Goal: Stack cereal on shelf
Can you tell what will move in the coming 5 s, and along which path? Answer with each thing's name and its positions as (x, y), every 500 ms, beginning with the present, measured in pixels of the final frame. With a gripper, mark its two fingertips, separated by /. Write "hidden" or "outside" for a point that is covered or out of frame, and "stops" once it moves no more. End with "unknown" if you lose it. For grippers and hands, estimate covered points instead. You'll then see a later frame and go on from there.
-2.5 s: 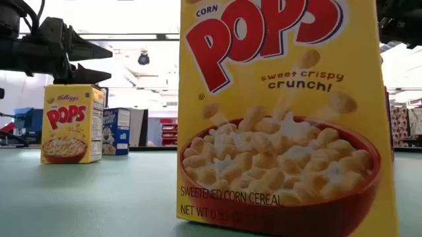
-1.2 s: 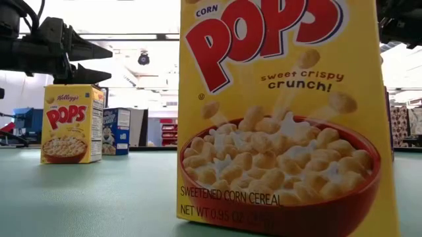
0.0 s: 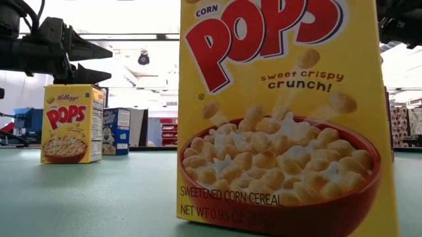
robot's right gripper: (331, 20)/(325, 32) (331, 17)/(326, 29) (334, 0)/(328, 14) outside/(306, 12) (306, 40)/(310, 49) (310, 52)/(317, 59) (295, 54)/(292, 56) (273, 63)/(263, 60) (257, 81)/(248, 76) (251, 85)/(239, 81) (241, 78)/(224, 72)

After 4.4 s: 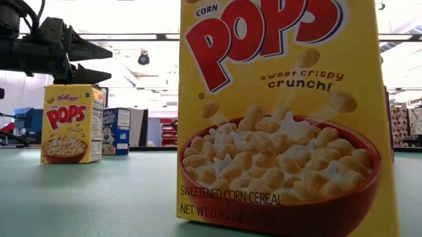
robot's right gripper: (253, 86)/(241, 82) (242, 79)/(227, 74) (244, 97)/(223, 87) (243, 114)/(222, 104) (239, 115)/(227, 109) (260, 109)/(251, 106) (273, 82)/(269, 82) (279, 91)/(277, 90) (268, 96)/(265, 95) (257, 104)/(255, 103) (249, 105)/(248, 103)

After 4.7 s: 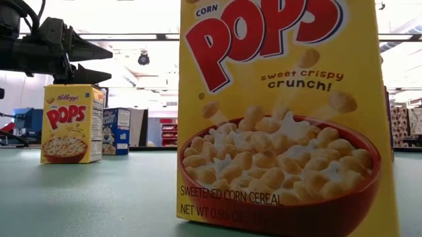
robot's right gripper: (256, 107)/(254, 105) (249, 107)/(248, 106) (245, 111)/(245, 109) (244, 110)/(245, 109) (242, 109)/(243, 107) (241, 107)/(241, 104) (241, 107)/(241, 105) (242, 106)/(241, 103) (241, 106)/(241, 102) (244, 97)/(245, 93) (264, 89)/(265, 87)

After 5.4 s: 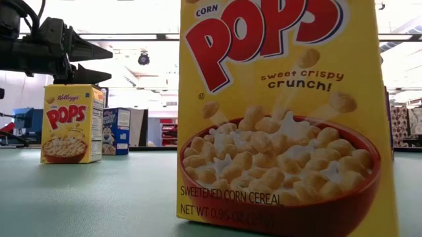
robot's right gripper: (302, 92)/(310, 94) (322, 83)/(331, 86) (342, 86)/(347, 87) (352, 101)/(357, 103) (360, 116)/(363, 117) (352, 117)/(353, 118) (331, 103)/(330, 105) (284, 79)/(282, 80) (278, 85)/(276, 84) (278, 87)/(277, 85) (280, 100)/(275, 97)

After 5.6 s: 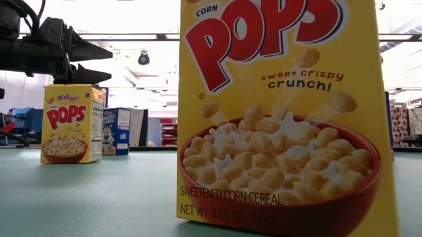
robot's right gripper: (285, 101)/(280, 99) (288, 114)/(284, 112) (284, 115)/(279, 113) (282, 112)/(277, 110) (279, 106)/(274, 104) (281, 92)/(277, 91) (293, 78)/(292, 79) (309, 79)/(312, 82) (320, 82)/(325, 84) (340, 91)/(347, 94) (361, 102)/(366, 103)

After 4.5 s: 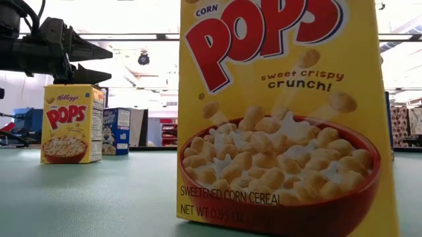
robot's right gripper: (340, 91)/(347, 94) (361, 102)/(366, 103) (354, 98)/(359, 100) (357, 98)/(360, 99) (361, 109)/(362, 109) (355, 114)/(356, 114) (316, 95)/(316, 97) (277, 92)/(275, 92) (258, 101)/(256, 100) (250, 105)/(248, 104) (249, 108)/(246, 107)

